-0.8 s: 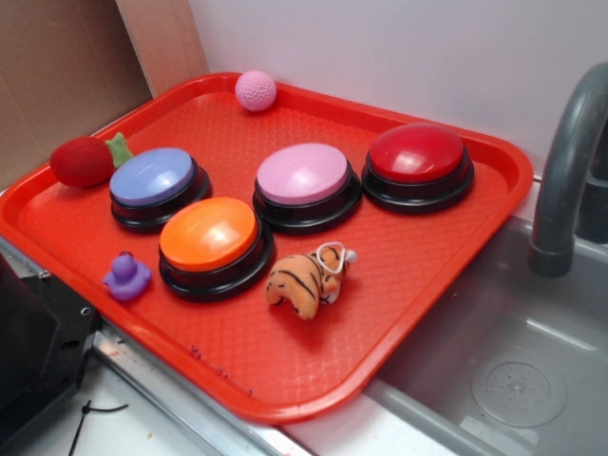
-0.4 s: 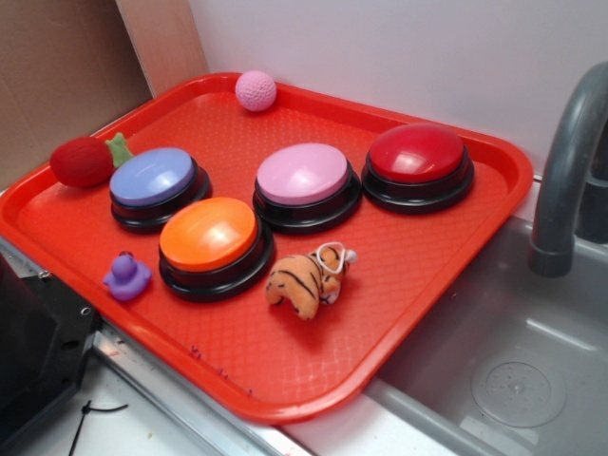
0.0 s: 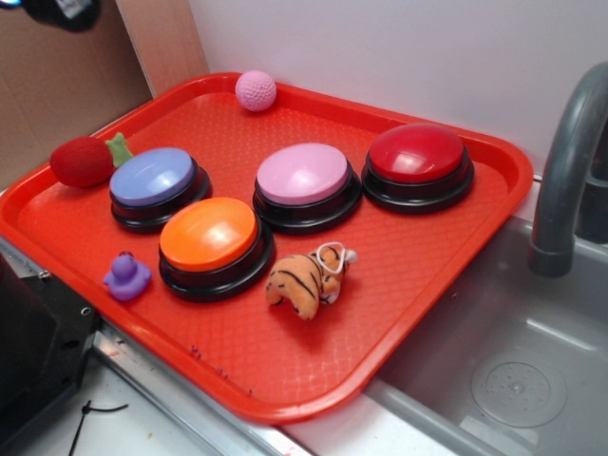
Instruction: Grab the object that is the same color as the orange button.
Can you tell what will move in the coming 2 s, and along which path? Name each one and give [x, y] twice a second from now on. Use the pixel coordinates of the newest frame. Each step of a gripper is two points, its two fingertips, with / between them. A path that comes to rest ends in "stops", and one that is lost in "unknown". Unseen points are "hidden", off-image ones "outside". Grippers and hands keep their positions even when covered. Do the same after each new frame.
robot's right gripper: [35, 6]/[91, 23] [208, 90]/[260, 118] [305, 183]/[347, 227] [331, 254]/[363, 314] [306, 279]/[330, 332]

